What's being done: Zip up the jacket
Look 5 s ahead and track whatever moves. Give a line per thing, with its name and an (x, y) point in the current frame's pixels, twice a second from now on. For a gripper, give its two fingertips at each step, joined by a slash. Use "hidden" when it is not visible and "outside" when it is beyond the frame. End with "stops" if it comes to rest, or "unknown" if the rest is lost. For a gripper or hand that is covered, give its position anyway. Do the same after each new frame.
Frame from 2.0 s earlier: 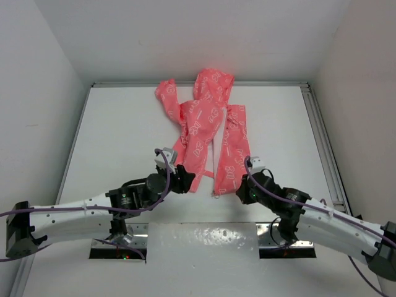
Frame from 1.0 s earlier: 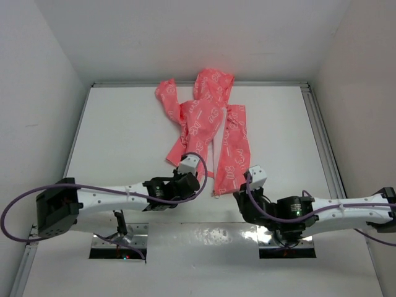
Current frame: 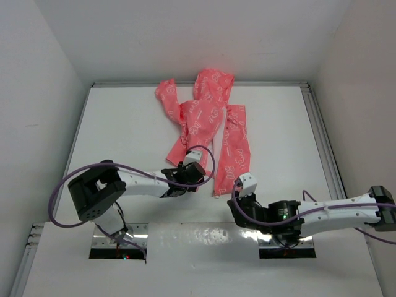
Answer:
robot's left gripper: (185, 179)/(193, 182) (189, 181)/(191, 182) (189, 174)/(191, 174) (186, 172)/(187, 172) (185, 173)/(187, 173) (186, 175)/(187, 175) (186, 176)/(187, 176) (185, 175)/(186, 176) (182, 180)/(186, 181) stops
robot's right gripper: (228, 202)/(231, 200) (224, 198)/(229, 195) (199, 188)/(211, 186) (189, 182)/(198, 181) (193, 182)/(199, 185) (191, 176)/(196, 178) (193, 177)/(195, 178) (192, 177)/(193, 178) (192, 170)/(192, 170) (184, 173)/(184, 173) (184, 172)/(184, 172)

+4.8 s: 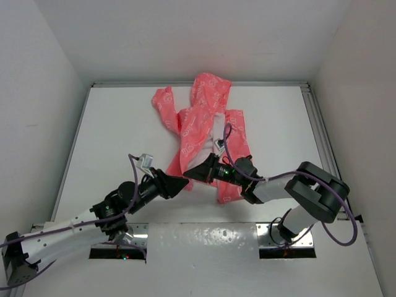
robot's left gripper: (183, 177)/(188, 179) (185, 178)/(191, 180) (186, 178)/(189, 179) (186, 177)/(188, 178) (188, 178)/(189, 178) (184, 173)/(185, 173) (185, 168)/(187, 169) (182, 164)/(184, 165) stops
robot's right gripper: (184, 173)/(184, 173) (184, 172)/(184, 172) (184, 171)/(184, 172) (185, 171)/(185, 171) (185, 172)/(185, 172) (198, 168)/(201, 168) (223, 194)/(224, 194) (222, 177)/(230, 176) (218, 139)/(225, 142) (218, 129)/(223, 131) (218, 122)/(218, 123)

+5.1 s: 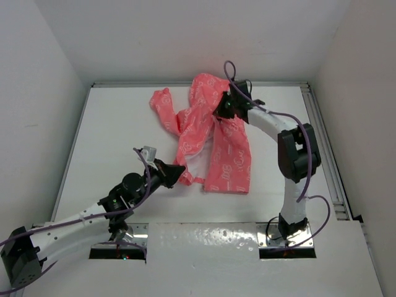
robot's left gripper: (182, 165)/(184, 166) (180, 164)/(182, 164) (174, 161)/(175, 161) (170, 159)/(172, 159) (168, 159)/(170, 159) (169, 159)/(170, 159) (172, 160)/(174, 161) stops
robot's right gripper: (213, 114)/(214, 114) (212, 140)/(216, 140) (204, 181)/(209, 181) (195, 183)/(201, 181) (202, 186)/(204, 185) (217, 189)/(218, 189) (214, 192)/(226, 190) (215, 191)/(230, 192) (213, 185)/(219, 186) (223, 188)/(223, 188) (226, 198)/(229, 198)

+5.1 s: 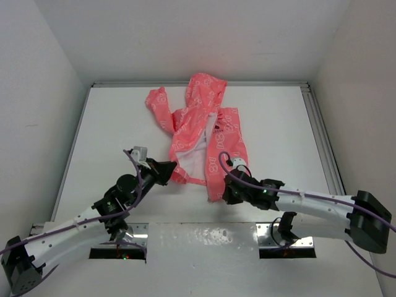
robot's left gripper: (173, 161)/(175, 161) (172, 160)/(174, 161) (173, 161)/(175, 162) (173, 161)/(175, 161) (173, 161)/(174, 161) (172, 161)/(174, 161) (172, 161)/(174, 161) (178, 159)/(180, 159) (187, 160)/(188, 160) (192, 160)/(194, 161) (194, 162)/(195, 163)
robot's right gripper: (223, 197)/(223, 197) (211, 190)/(219, 189) (212, 191)/(222, 189) (212, 191)/(219, 190) (212, 193)/(219, 191) (213, 194)/(217, 193) (212, 193)/(212, 193) (210, 182)/(210, 182) (210, 169)/(210, 169) (207, 167)/(208, 167) (206, 166)/(206, 166)

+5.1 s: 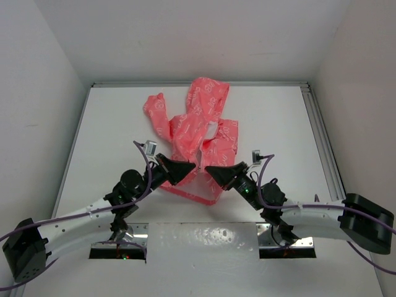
pink patterned hooded jacket: (193, 140) (192, 142) (192, 143) (192, 143) (193, 143) (193, 146) (193, 148) stops
robot's left gripper: (193, 162)/(194, 163) (193, 163)/(194, 164) (194, 164)/(194, 164) (194, 164)/(194, 164) (195, 166)/(196, 166) (197, 169)/(197, 170) (196, 171)/(196, 171) (195, 170)/(195, 171) (194, 170)/(194, 170) (194, 171)/(195, 171) (196, 173)/(196, 174)

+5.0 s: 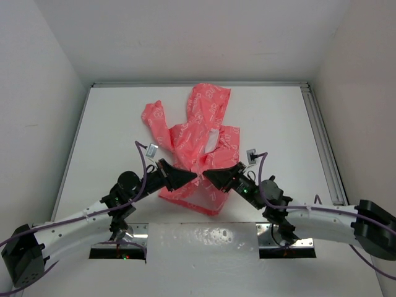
robot's left gripper: (196, 173)/(196, 174) (198, 178)/(198, 179) (198, 181)/(199, 181) (199, 182)/(199, 182) stops
robot's right gripper: (204, 171)/(205, 170) (202, 180)/(210, 177) (203, 189)/(211, 185) (202, 190)/(206, 188) (204, 187)/(205, 187) (206, 187)/(206, 187) (206, 186)/(206, 186) (205, 182)/(205, 182) (204, 181)/(204, 181) (205, 180)/(205, 180) (203, 177)/(204, 177)

